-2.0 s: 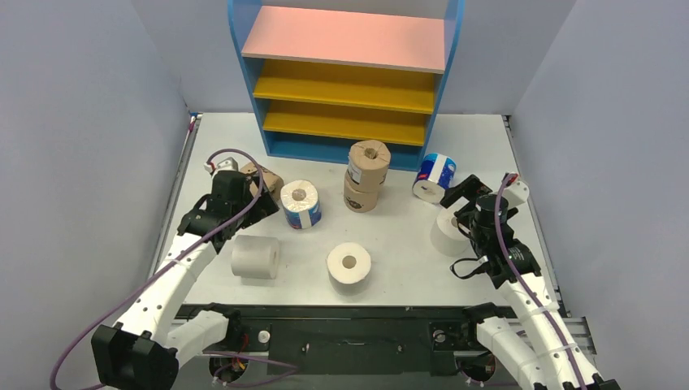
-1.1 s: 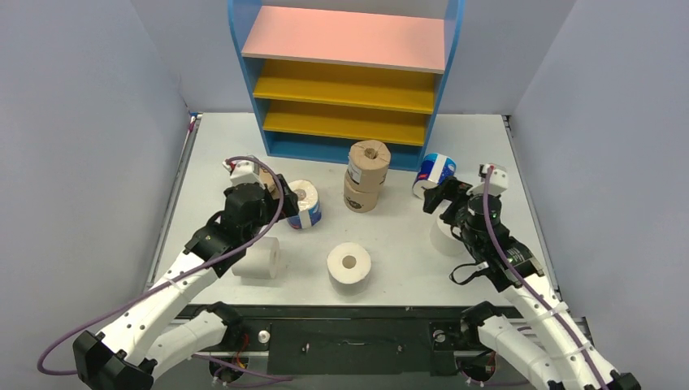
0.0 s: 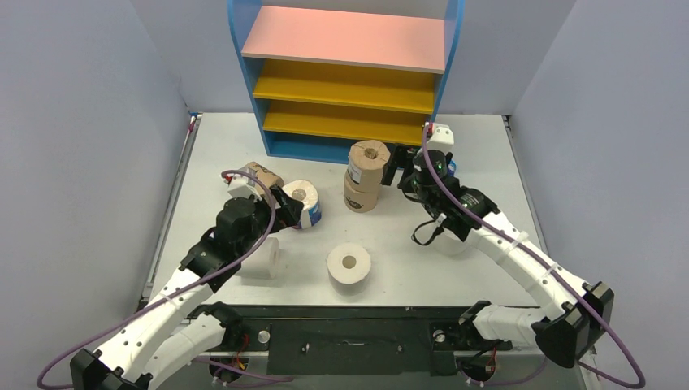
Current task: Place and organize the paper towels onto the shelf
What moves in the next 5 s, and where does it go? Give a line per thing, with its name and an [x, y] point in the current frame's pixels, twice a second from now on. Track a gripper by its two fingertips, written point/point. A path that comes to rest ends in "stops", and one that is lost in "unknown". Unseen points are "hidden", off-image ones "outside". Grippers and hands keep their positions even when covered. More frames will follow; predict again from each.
brown-wrapped paper roll: [368, 165] [368, 165] [368, 165] [368, 165] [368, 165] [367, 165] [371, 160] [386, 135] [413, 97] [420, 80] [412, 80]
robot's right gripper: [386, 167]/[417, 172] [378, 151]/[405, 158] [373, 156]/[398, 162] [370, 155]/[393, 159] [372, 156]/[390, 160] [372, 157]/[386, 160] [376, 159]/[388, 161] [392, 130]/[405, 132] [431, 83]/[446, 88] [435, 74]/[449, 79] [426, 71]/[440, 76]

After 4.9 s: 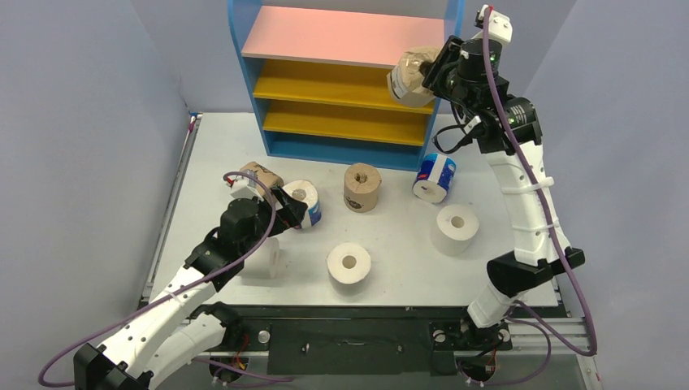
brown-wrapped paper roll: [413, 78] [403, 93] [407, 98] [407, 98] [405, 97] stops
robot's left gripper: [279, 214]/[305, 204] [279, 215]/[306, 205] [280, 215]/[306, 205] [287, 206]/[313, 195] [296, 192]/[321, 181] [317, 144]/[342, 136] [352, 125]/[377, 128] [370, 106]/[396, 116] [376, 101]/[403, 110] [376, 96]/[404, 105] [376, 95]/[404, 105]
robot's right gripper: [429, 70]/[443, 75] [415, 82]/[429, 87] [419, 90]/[432, 95] [418, 91]/[430, 96] [415, 85]/[427, 91] [410, 78]/[426, 87] [408, 77]/[427, 88] [407, 77]/[427, 89] [405, 77]/[428, 91] [409, 67]/[436, 85] [434, 81]/[461, 100]

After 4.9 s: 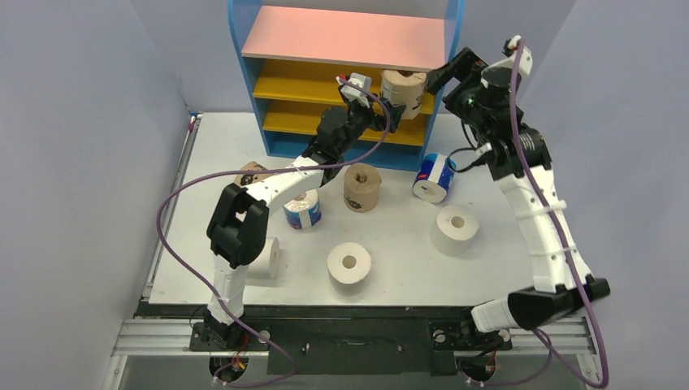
brown-wrapped paper roll: [403, 93] [403, 93] [405, 89] [406, 88] [406, 87] [406, 87] [407, 87] [411, 84] stops
robot's left gripper: [376, 95]/[404, 105] [377, 94]/[405, 104] [383, 84]/[411, 95] [379, 92]/[406, 102] [364, 82]/[369, 83] [382, 90]/[382, 90] [392, 95]/[393, 95] [399, 96]/[399, 97] [410, 98]/[410, 99] [412, 99]/[413, 99] [403, 108]/[404, 108]
robot's right gripper: [431, 74]/[458, 94] [437, 131]/[464, 145] [438, 161]/[465, 171] [436, 164]/[463, 173] [440, 172]/[467, 181] [439, 180]/[466, 189] [437, 184]/[465, 192] [437, 184]/[465, 193] [439, 186]/[467, 195] [440, 188]/[469, 196] [443, 189]/[472, 198]

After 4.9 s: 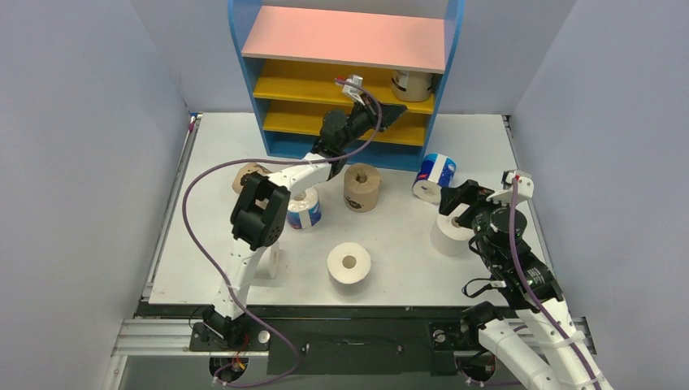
brown-wrapped paper roll: [362, 187] [362, 187] [362, 187] [362, 187] [362, 187] [362, 187] [362, 187] [362, 188] [367, 193] [374, 202] [375, 203]
robot's left gripper: [405, 107]/[406, 107] [379, 114]/[380, 114] [323, 157]/[346, 153] [274, 207]/[307, 197] [258, 221]/[289, 212] [259, 219]/[289, 210] [261, 219]/[291, 210] [264, 219]/[293, 209] [268, 221]/[298, 212] [278, 221]/[307, 214] [282, 221]/[312, 212]
robot's right gripper: [443, 188]/[472, 197] [444, 190]/[477, 202] [429, 192]/[459, 204] [391, 198]/[422, 204] [364, 175]/[394, 181] [365, 178]/[392, 184] [365, 181]/[389, 185] [367, 181]/[383, 184] [372, 187]/[384, 188] [375, 195]/[390, 194] [377, 187]/[402, 186]

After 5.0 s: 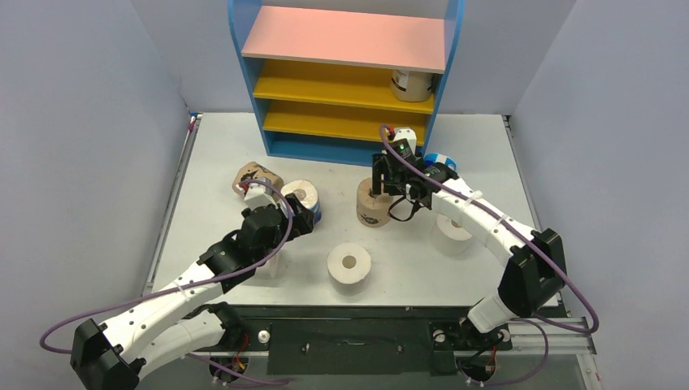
brown-wrapped paper roll: [375, 203] [375, 203] [375, 203] [375, 203] [375, 203] [375, 203] [375, 202] [377, 199] [379, 166] [385, 126] [384, 110]
robot's left gripper: [283, 221]/[312, 212] [282, 222]/[311, 214] [282, 226]/[310, 218] [285, 228]/[312, 219] [285, 230]/[312, 221] [286, 232]/[313, 222] [286, 233]/[313, 223] [286, 233]/[313, 223] [288, 231]/[315, 221] [285, 203]/[312, 189] [295, 159]/[322, 151]
robot's right gripper: [377, 186]/[402, 185] [360, 193]/[383, 185] [365, 191]/[386, 186] [382, 188]/[407, 188] [379, 193]/[403, 194] [378, 195]/[397, 196] [379, 197]/[396, 199] [383, 196]/[394, 198] [388, 169]/[398, 172] [399, 124]/[407, 131] [398, 112]/[405, 120]

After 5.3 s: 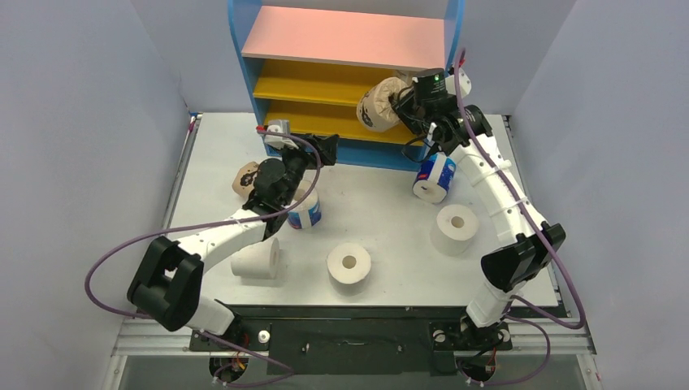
brown-wrapped paper roll: [382, 105] [381, 103] [382, 103] [382, 101] [382, 99] [382, 96] [382, 94] [380, 91] stops
robot's left gripper: [309, 135]/[336, 134] [329, 115]/[358, 128] [346, 108]/[374, 125] [357, 108]/[384, 125] [360, 105]/[388, 121] [356, 104]/[385, 117] [352, 98]/[381, 110] [344, 87]/[374, 96] [341, 85]/[372, 93] [329, 80]/[360, 86] [338, 86]/[368, 97]
robot's right gripper: [395, 106]/[403, 115] [394, 105]/[401, 114] [394, 105]/[402, 114] [392, 104]/[400, 113] [391, 98]/[402, 112] [388, 95]/[401, 112] [388, 92]/[403, 110] [392, 90]/[407, 108] [405, 103]/[422, 120] [427, 151]/[447, 162] [445, 180]/[466, 188]

